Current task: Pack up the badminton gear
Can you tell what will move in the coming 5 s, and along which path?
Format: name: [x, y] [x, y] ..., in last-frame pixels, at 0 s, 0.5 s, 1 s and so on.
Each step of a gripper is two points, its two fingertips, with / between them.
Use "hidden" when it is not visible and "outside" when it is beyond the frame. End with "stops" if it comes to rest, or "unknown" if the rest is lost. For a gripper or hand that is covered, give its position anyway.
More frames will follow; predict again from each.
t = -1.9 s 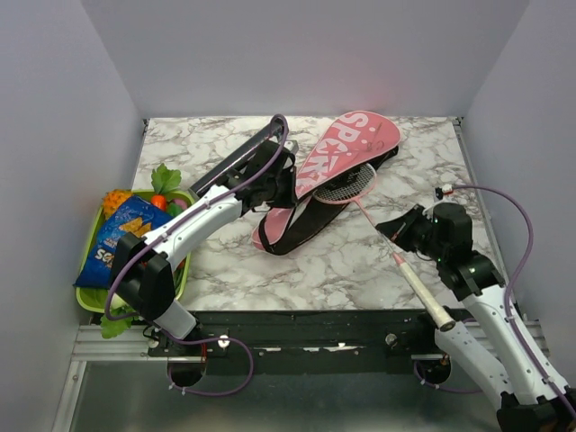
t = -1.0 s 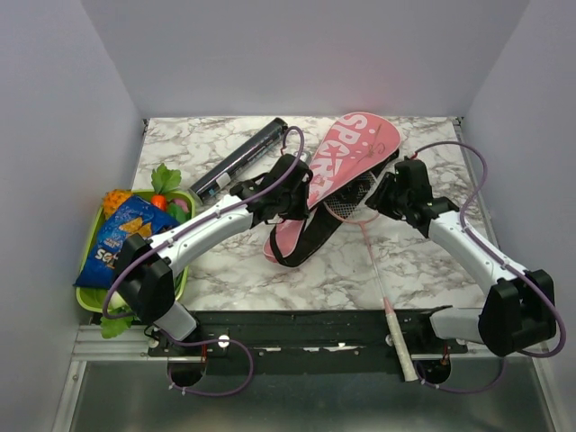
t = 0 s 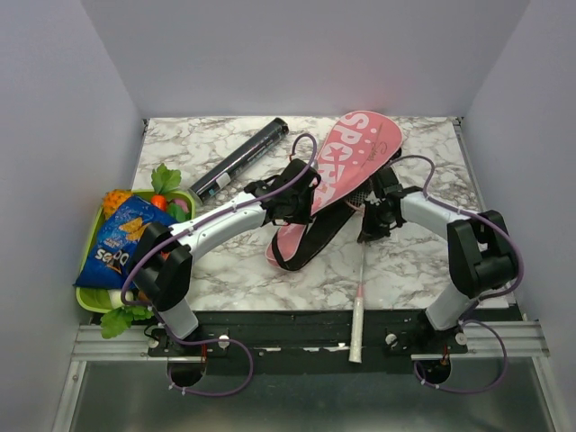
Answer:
pink racket bag: [339, 183] [340, 183] [341, 184] [349, 184] [354, 184] [355, 184] [356, 184] [356, 184] stops
pink badminton racket: [364, 236] [354, 204] [354, 199] [360, 199] [364, 199] [365, 198] [369, 184] [370, 183] [370, 183] hidden hidden
robot's left gripper: [309, 219]/[309, 219] [312, 222]/[312, 222] [315, 225]/[315, 225] [322, 227]/[322, 227] [325, 226]/[325, 226] [326, 226]/[326, 226] [328, 231]/[328, 231] [333, 230]/[338, 231] [308, 215]/[308, 215] [288, 232]/[288, 232] [303, 242]/[303, 242]
robot's right gripper: [361, 239]/[361, 239] [352, 205]/[352, 205] [349, 187]/[362, 190] [357, 244]/[370, 248] [350, 261]/[362, 265] [350, 265]/[354, 267] [348, 243]/[352, 245] [347, 243]/[351, 245] [347, 244]/[351, 246] [347, 243]/[351, 245] [343, 239]/[346, 242]

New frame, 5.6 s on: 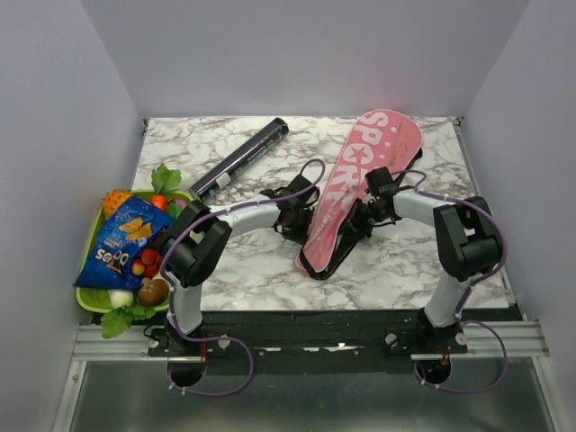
pink racket bag: [364, 183] [364, 183] [361, 183] [361, 183] [361, 183] [361, 183] [357, 187] [348, 198] [318, 223] [312, 229] [312, 229]
robot's left gripper: [307, 245]/[307, 245] [307, 245]/[307, 245] [291, 235]/[291, 235] [328, 206]/[328, 206] [348, 230]/[348, 230] [363, 240]/[363, 240] [362, 252]/[362, 252] [341, 249]/[341, 249] [305, 243]/[305, 243] [305, 240]/[305, 240] [328, 255]/[328, 255]
robot's right gripper: [336, 235]/[339, 238] [329, 230]/[335, 236] [346, 222]/[359, 229] [387, 191]/[402, 205] [397, 165]/[409, 179] [394, 167]/[403, 179] [396, 175]/[396, 175] [391, 192]/[391, 192] [363, 217]/[363, 217] [368, 194]/[376, 203] [388, 198]/[395, 205]

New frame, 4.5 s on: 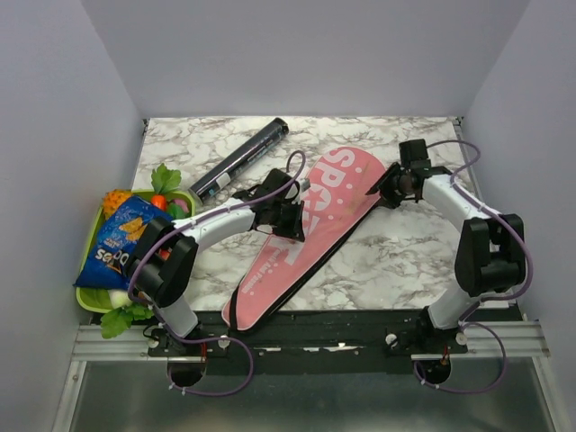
pink racket bag: [312, 229] [312, 229] [312, 229] [312, 228] [311, 224] [305, 207] stops
robot's left gripper: [305, 240]/[305, 240] [328, 255]/[328, 255] [330, 271]/[330, 271] [327, 274]/[327, 274] [318, 271]/[318, 271] [294, 247]/[294, 247] [293, 240]/[293, 240] [297, 214]/[297, 214] [292, 213]/[292, 213] stops
robot's right gripper: [369, 194]/[377, 202] [388, 199]/[395, 205] [385, 179]/[393, 185] [383, 185]/[387, 188] [386, 185]/[386, 185] [400, 200]/[400, 200] [401, 201]/[407, 206] [388, 219]/[393, 223] [388, 222]/[393, 227] [391, 216]/[395, 222] [390, 214]/[393, 218]

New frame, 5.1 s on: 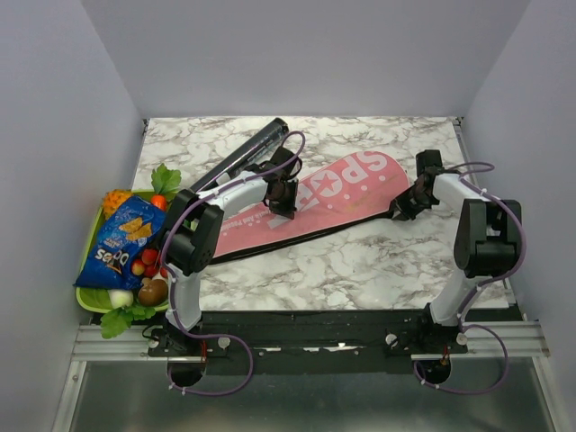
pink racket bag: [309, 206] [305, 204] [303, 203] [302, 202] stops
robot's right gripper: [390, 213]/[394, 218] [388, 208]/[392, 213] [386, 202]/[388, 207] [381, 199]/[382, 203] [378, 193]/[378, 193] [364, 192]/[364, 192] [350, 199]/[352, 202] [375, 181]/[384, 183] [375, 187]/[383, 186] [363, 188]/[371, 185] [364, 193]/[373, 189]

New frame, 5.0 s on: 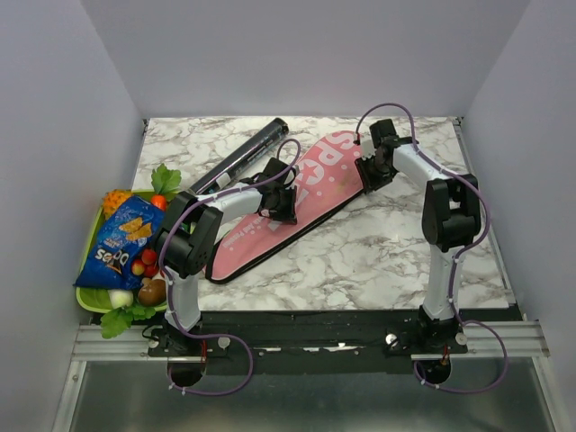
pink racket bag: [298, 202] [298, 202] [295, 202] [293, 203] [292, 204] [287, 210] stops
robot's right gripper: [364, 193]/[373, 190] [364, 192]/[372, 189] [365, 189]/[368, 187] [365, 187]/[365, 187] [359, 195]/[359, 195] [328, 222]/[328, 222] [329, 229]/[338, 225] [353, 193]/[365, 190] [351, 189]/[363, 188] [352, 196]/[364, 196] [345, 187]/[358, 191]

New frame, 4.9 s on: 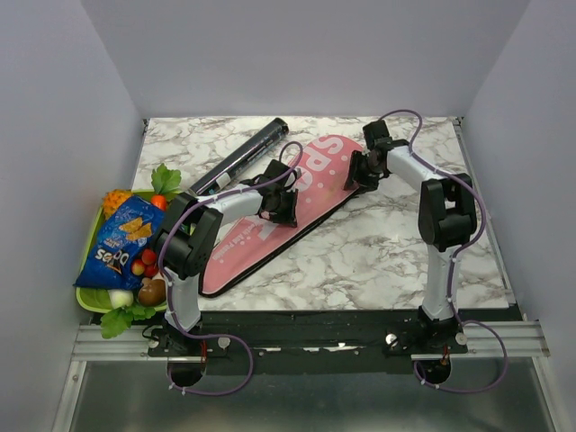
pink racket bag: [288, 210] [288, 209] [287, 209] [289, 210] [290, 212] [292, 220] [292, 227] [292, 233] [297, 237] stops
robot's left gripper: [297, 225]/[297, 225] [297, 225]/[297, 225] [302, 221]/[305, 222] [308, 220]/[319, 229] [304, 209]/[326, 229] [299, 215]/[320, 235] [304, 228]/[304, 228] [305, 233]/[305, 233] [313, 234]/[313, 234] stops
robot's right gripper: [345, 188]/[357, 192] [347, 186]/[358, 193] [350, 184]/[350, 184] [353, 179]/[353, 179] [355, 175]/[355, 175] [356, 177]/[356, 177] [357, 185]/[362, 187] [365, 184]/[371, 185] [364, 200]/[378, 200] [380, 207]/[389, 206] [371, 209]/[381, 207]

